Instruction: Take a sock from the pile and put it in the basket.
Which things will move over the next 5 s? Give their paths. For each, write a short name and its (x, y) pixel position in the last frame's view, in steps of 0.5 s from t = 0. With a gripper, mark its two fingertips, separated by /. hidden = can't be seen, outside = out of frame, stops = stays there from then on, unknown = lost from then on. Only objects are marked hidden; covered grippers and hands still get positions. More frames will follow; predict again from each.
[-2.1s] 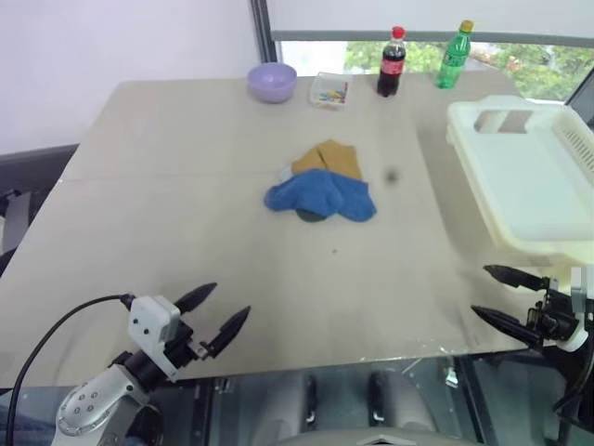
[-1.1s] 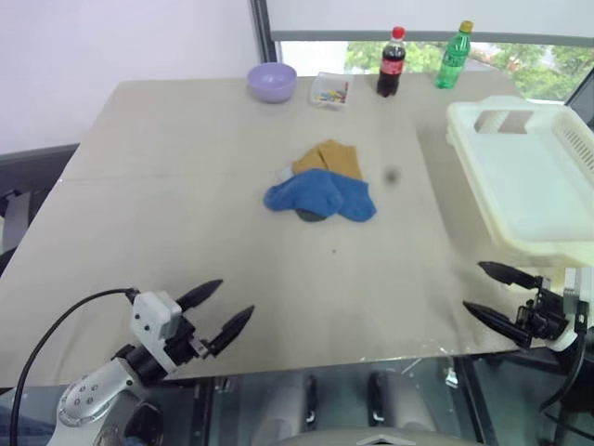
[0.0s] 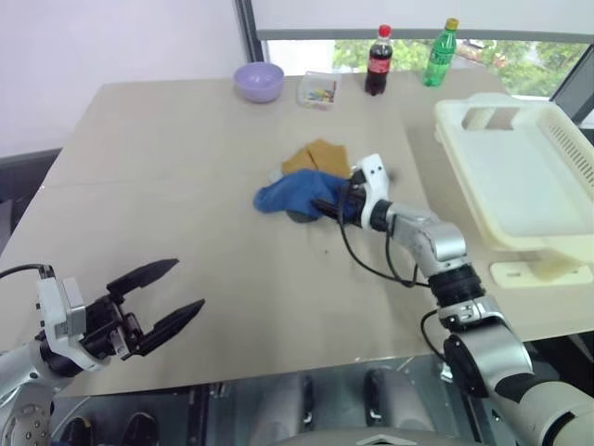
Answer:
blue sock: (295, 192) (289, 195) (297, 217) (316, 274) (317, 276) (318, 278) (320, 280) stops
left gripper: (179, 260)/(205, 299) (178, 259)/(206, 299) (177, 257)/(206, 297) (182, 252)/(209, 291) (187, 250)/(213, 289) (193, 248)/(217, 286) (199, 242)/(222, 279) (213, 227)/(238, 258) (226, 212)/(253, 236) (268, 206)/(288, 215) (304, 203)/(315, 204)
right gripper: (312, 203)/(332, 189) (312, 202)/(323, 195) (325, 222)/(330, 218) (351, 268)/(354, 264) (347, 249)/(350, 245) (342, 229)/(346, 226) (342, 219)/(345, 216) (351, 215)/(354, 212) (360, 210)/(363, 207) (358, 213)/(361, 210) (357, 216)/(360, 213)

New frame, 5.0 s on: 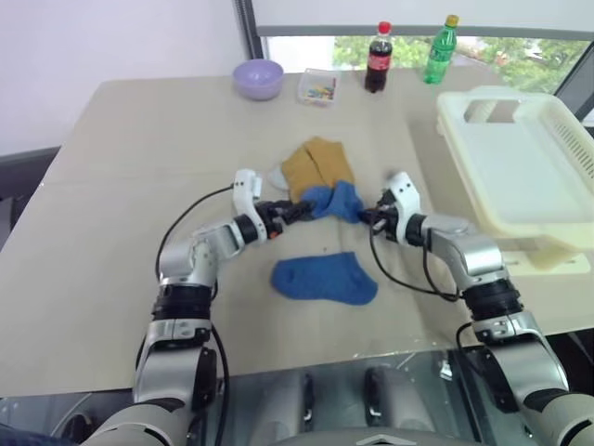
blue sock: (334, 202) (337, 200) (338, 200) (337, 200) (336, 199) (336, 199) (335, 198) (332, 197) (329, 197) (324, 199) (305, 210)
left gripper: (304, 203)/(315, 204) (312, 203)/(320, 200) (316, 199)/(322, 195) (322, 203)/(327, 199) (326, 212)/(332, 207) (328, 215)/(334, 211) (326, 211)/(331, 206) (311, 185)/(315, 179) (307, 180)/(312, 174) (293, 182)/(297, 178) (276, 182)/(278, 179)
right gripper: (357, 216)/(360, 213) (356, 217)/(359, 214) (354, 218)/(357, 215) (353, 218)/(355, 216) (353, 218)/(355, 216) (353, 218)/(355, 216) (352, 219)/(355, 216) (350, 219)/(353, 217) (349, 220)/(352, 217) (346, 219)/(352, 214) (335, 207)/(353, 197)

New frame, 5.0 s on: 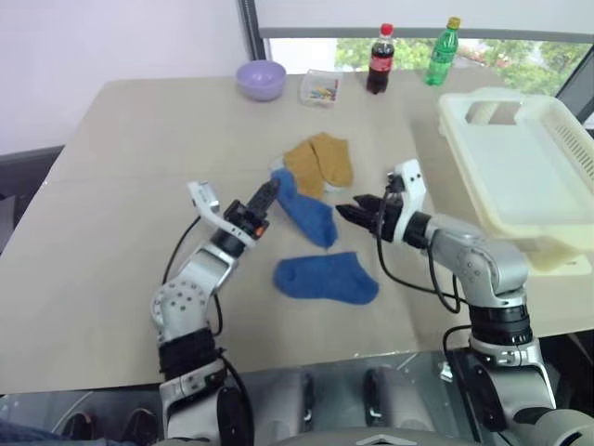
blue sock: (324, 279) (324, 279) (328, 278) (334, 275) (335, 282) stops
blue sock: (305, 210) (298, 231) (298, 232) (299, 236) (298, 252) (296, 256) (297, 257) stops
left gripper: (276, 182)/(278, 179) (262, 221)/(265, 219) (256, 225)/(259, 224) (250, 232)/(253, 231) (254, 241)/(258, 241) (257, 244)/(260, 244) (259, 245)/(262, 245) (261, 247)/(265, 247) (261, 251)/(265, 251) stops
right gripper: (335, 207)/(353, 197) (325, 253)/(338, 243) (331, 243)/(341, 238) (343, 240)/(346, 237) (336, 252)/(340, 249) (327, 250)/(333, 246) (321, 250)/(333, 243) (314, 252)/(334, 238) (315, 254)/(334, 236) (326, 254)/(334, 246) (322, 253)/(334, 244)

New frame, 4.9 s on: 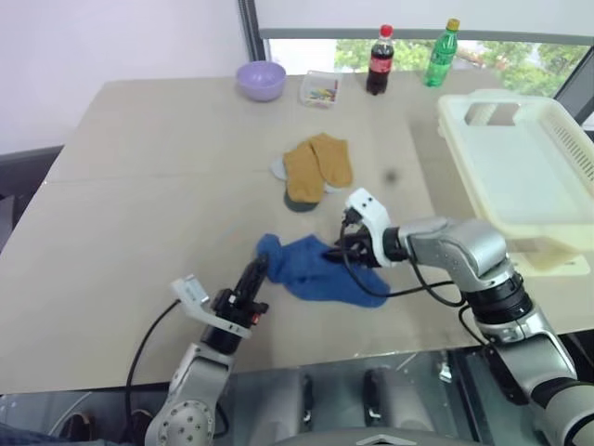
blue sock: (336, 282) (336, 282) (339, 282) (341, 282) (343, 282) (347, 282) (352, 282) stops
blue sock: (301, 259) (303, 259) (319, 262) (338, 270) (338, 275) (344, 276) (350, 278) stops
left gripper: (264, 255)/(267, 255) (265, 256)/(269, 256) (272, 261)/(275, 262) (295, 270)/(299, 271) (292, 267)/(296, 268) (300, 267)/(303, 268) (310, 264)/(314, 265) (306, 269)/(310, 269) (302, 271)/(314, 274) (295, 268)/(326, 278) (291, 264)/(312, 266)
right gripper: (321, 255)/(334, 243) (327, 248)/(331, 245) (358, 248)/(360, 246) (373, 257)/(376, 255) (375, 271)/(379, 269) (382, 276)/(385, 274) (387, 281)/(390, 279) (378, 277)/(386, 267) (360, 273)/(375, 251) (355, 281)/(368, 256) (353, 295)/(358, 266)

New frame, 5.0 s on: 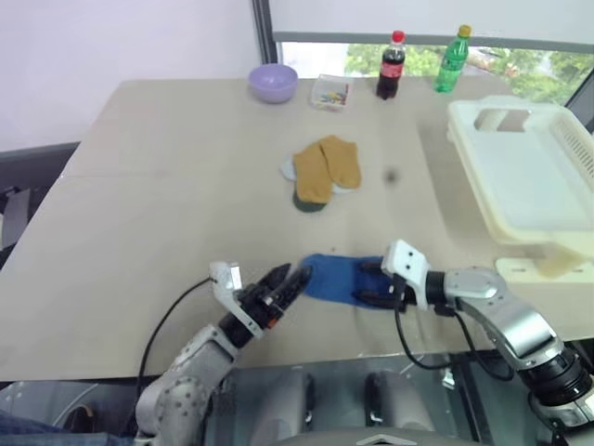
blue sock: (352, 282) (352, 283) (358, 282) (375, 280) (384, 278) (390, 279) stops
blue sock: (351, 281) (352, 282) (357, 280) (372, 277) (382, 275) (389, 276) stops
left gripper: (291, 264)/(312, 266) (314, 278)/(327, 261) (323, 282)/(328, 257) (349, 267)/(345, 242) (364, 262)/(361, 237) (378, 257)/(379, 240) (389, 261)/(391, 244) (391, 265)/(391, 247) (388, 261)/(388, 247) (390, 267)/(390, 254) (393, 273)/(394, 261)
right gripper: (353, 295)/(358, 266) (355, 295)/(358, 267) (354, 295)/(358, 265) (357, 291)/(364, 263) (393, 294)/(401, 266) (404, 283)/(417, 256) (399, 273)/(422, 247) (392, 281)/(417, 261) (382, 276)/(399, 267) (378, 278)/(390, 271) (375, 280)/(382, 274)

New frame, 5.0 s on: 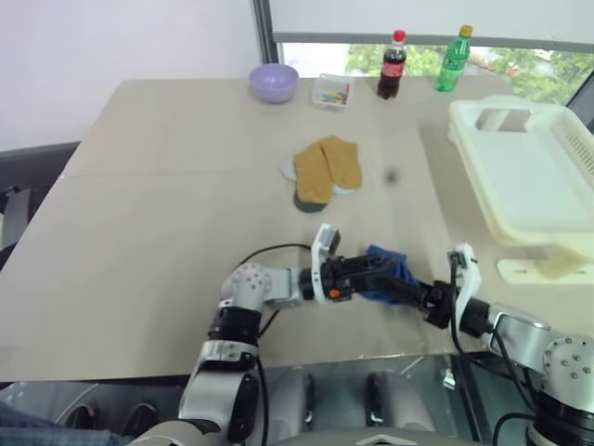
blue sock: (389, 278) (388, 278) (387, 278) (387, 278) (385, 277) (384, 277) (388, 273) (404, 259) (469, 176) (529, 160) (537, 178)
blue sock: (388, 274) (388, 274) (387, 275) (387, 275) (385, 274) (384, 274) (388, 271) (404, 257) (469, 173) (529, 158) (537, 177)
left gripper: (393, 273)/(394, 261) (393, 270)/(394, 255) (394, 267)/(394, 250) (394, 266)/(391, 246) (394, 266)/(386, 242) (381, 265)/(373, 242) (352, 274)/(337, 244) (365, 296)/(354, 249) (406, 233)/(381, 189) (425, 237)/(401, 194) (427, 238)/(403, 195)
right gripper: (375, 280)/(382, 274) (379, 280)/(385, 275) (383, 280)/(388, 276) (386, 280)/(390, 277) (389, 282)/(393, 280) (388, 284)/(392, 281) (394, 283)/(398, 280) (411, 269)/(415, 267) (476, 183)/(479, 180) (536, 168)/(539, 164) (537, 188)/(541, 185)

